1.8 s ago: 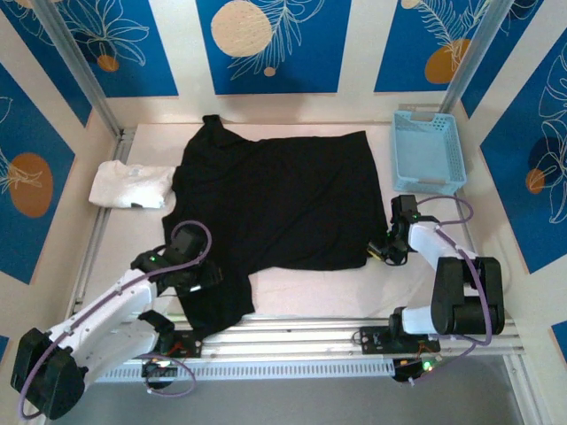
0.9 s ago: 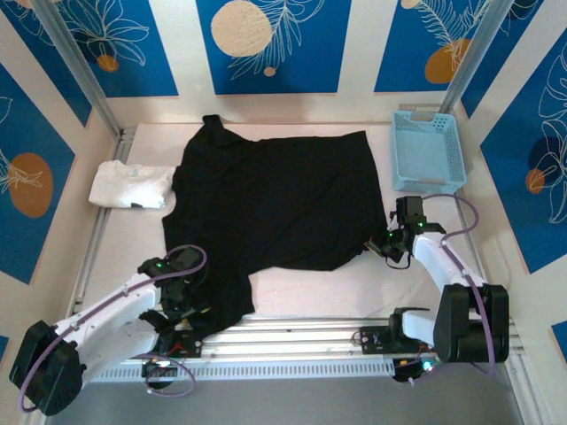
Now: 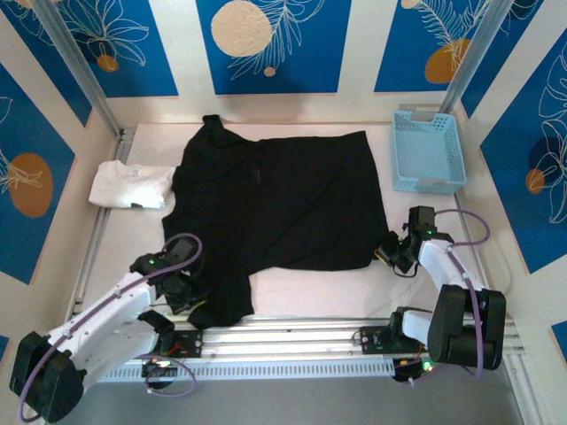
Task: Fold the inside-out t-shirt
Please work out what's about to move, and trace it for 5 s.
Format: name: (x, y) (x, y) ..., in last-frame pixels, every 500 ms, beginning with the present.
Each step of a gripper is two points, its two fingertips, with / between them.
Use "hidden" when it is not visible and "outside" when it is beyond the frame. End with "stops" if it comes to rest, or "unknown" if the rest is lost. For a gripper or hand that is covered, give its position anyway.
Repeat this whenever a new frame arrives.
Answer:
black t-shirt: (265, 211) (267, 202) (269, 193) (270, 187) (270, 183) (270, 181) (273, 183) (285, 193) (289, 198) stops
robot's left gripper: (200, 301)/(200, 301) (188, 250)/(188, 250) (179, 217)/(179, 217) (173, 198)/(173, 198) (174, 191)/(174, 191) (169, 179)/(179, 170) (178, 217)/(190, 206) (194, 240)/(206, 230) (193, 255)/(206, 246) stops
robot's right gripper: (379, 254)/(379, 254) (381, 241)/(381, 241) (378, 220)/(378, 220) (376, 206)/(376, 207) (371, 192)/(371, 192) (361, 172)/(368, 176) (353, 199)/(362, 203) (366, 216)/(375, 218) (356, 224)/(368, 226) (342, 201)/(352, 203) (336, 199)/(346, 201)

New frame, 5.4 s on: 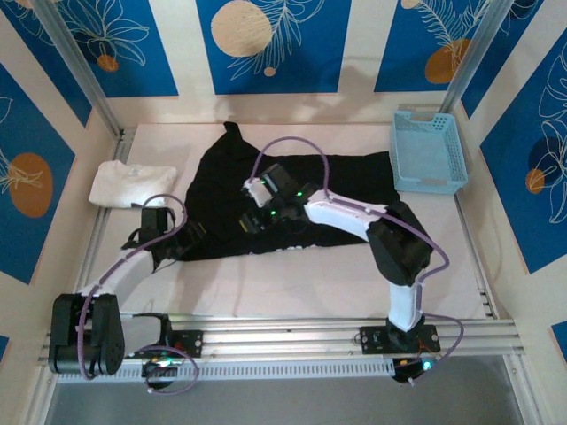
robot's left gripper: (186, 243)/(200, 232) (184, 250)/(197, 238) (184, 249)/(196, 238) (184, 249)/(196, 237) (184, 248)/(196, 237) (184, 248)/(196, 236) (184, 248)/(196, 237) (183, 248)/(196, 237) (180, 243)/(193, 232) (198, 206)/(211, 196) (213, 191)/(226, 182)
robot's right gripper: (247, 222)/(258, 213) (224, 244)/(233, 231) (232, 229)/(232, 229) (254, 172)/(259, 171) (247, 197)/(256, 194) (216, 209)/(221, 207) (213, 203)/(218, 203) (226, 176)/(231, 178) (241, 187)/(247, 188) (268, 220)/(275, 220) (272, 227)/(279, 227)

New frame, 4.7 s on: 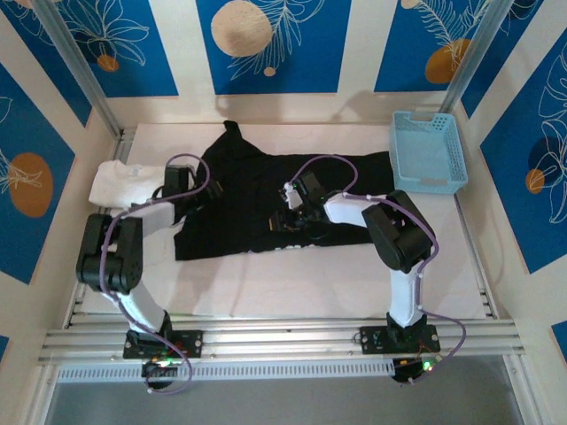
robot's left gripper: (205, 198)/(218, 190) (214, 185)/(227, 177) (205, 171)/(217, 162) (225, 182)/(237, 175) (218, 190)/(231, 183) (204, 171)/(217, 164) (219, 175)/(232, 170) (217, 184)/(231, 179) (200, 171)/(215, 166) (202, 181)/(216, 173) (198, 212)/(214, 204)
robot's right gripper: (272, 227)/(279, 227) (272, 227)/(279, 227) (273, 227)/(280, 227) (273, 227)/(280, 227) (272, 226)/(279, 226) (272, 226)/(279, 226) (272, 226)/(279, 226) (272, 226)/(279, 226) (272, 226)/(279, 226) (276, 226)/(284, 227) (328, 208)/(350, 214)

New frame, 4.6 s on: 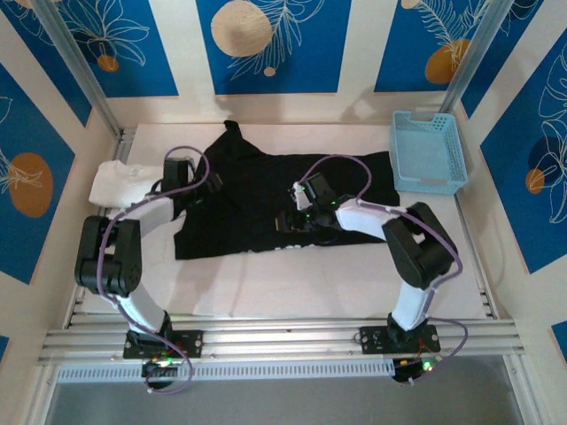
black t-shirt: (289, 197) (289, 199) (289, 201) (287, 221) (286, 227) stops
robot's left gripper: (203, 190)/(217, 182) (200, 215)/(217, 206) (207, 229)/(223, 219) (197, 256)/(213, 244) (197, 232)/(213, 219) (201, 228)/(216, 216) (203, 228)/(218, 215) (203, 226)/(218, 214) (203, 209)/(218, 198) (206, 158)/(222, 150) (218, 143)/(227, 139)
robot's right gripper: (279, 225)/(290, 224) (336, 211)/(357, 219) (332, 220)/(348, 230) (333, 252)/(351, 262) (348, 204)/(367, 213) (364, 170)/(384, 175) (378, 168)/(396, 173) (379, 170)/(391, 173) (384, 173)/(384, 173) (378, 166)/(378, 166) (373, 163)/(373, 163)

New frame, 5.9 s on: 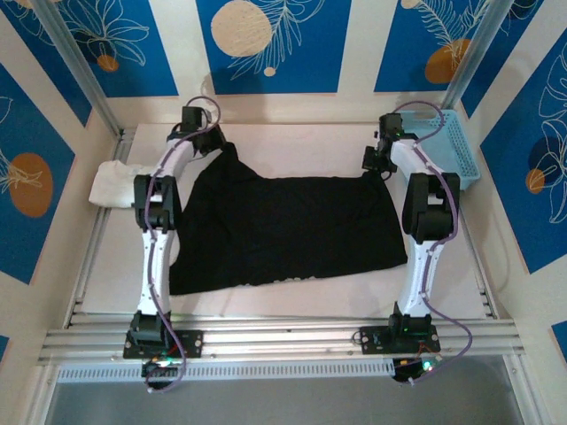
black t-shirt: (284, 226) (284, 226) (285, 232) (286, 243) stops
robot's left gripper: (223, 140)/(223, 140) (212, 130)/(212, 130) (192, 159)/(192, 159) (180, 211)/(180, 211) (177, 231)/(177, 231) (182, 240)/(182, 240) (184, 238)/(184, 238) stops
robot's right gripper: (372, 166)/(372, 166) (374, 161)/(374, 161) (389, 175)/(389, 175) (393, 203)/(393, 203) (399, 211)/(399, 211) (337, 209)/(357, 207) (225, 260)/(241, 236) (214, 250)/(228, 229) (228, 238)/(237, 227) (241, 243)/(246, 237) (237, 259)/(242, 252)

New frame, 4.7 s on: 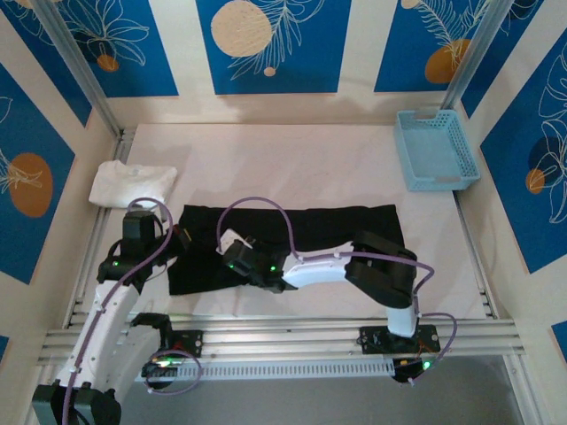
robot's left gripper: (185, 236)/(185, 236) (185, 236)/(185, 236) (185, 236)/(185, 236) (185, 236)/(185, 236) (185, 236)/(185, 236) (185, 237)/(185, 237) (184, 237)/(184, 237) (188, 254)/(190, 252) (170, 255)/(189, 241) (172, 251)/(196, 238) (182, 249)/(202, 241)
robot's right gripper: (242, 248)/(247, 242) (235, 262)/(241, 255) (240, 262)/(243, 258) (238, 260)/(238, 260) (228, 263)/(235, 254) (235, 261)/(236, 260) (234, 256)/(234, 256) (248, 271)/(248, 271) (249, 275)/(256, 266) (242, 272)/(251, 265) (243, 265)/(252, 258)

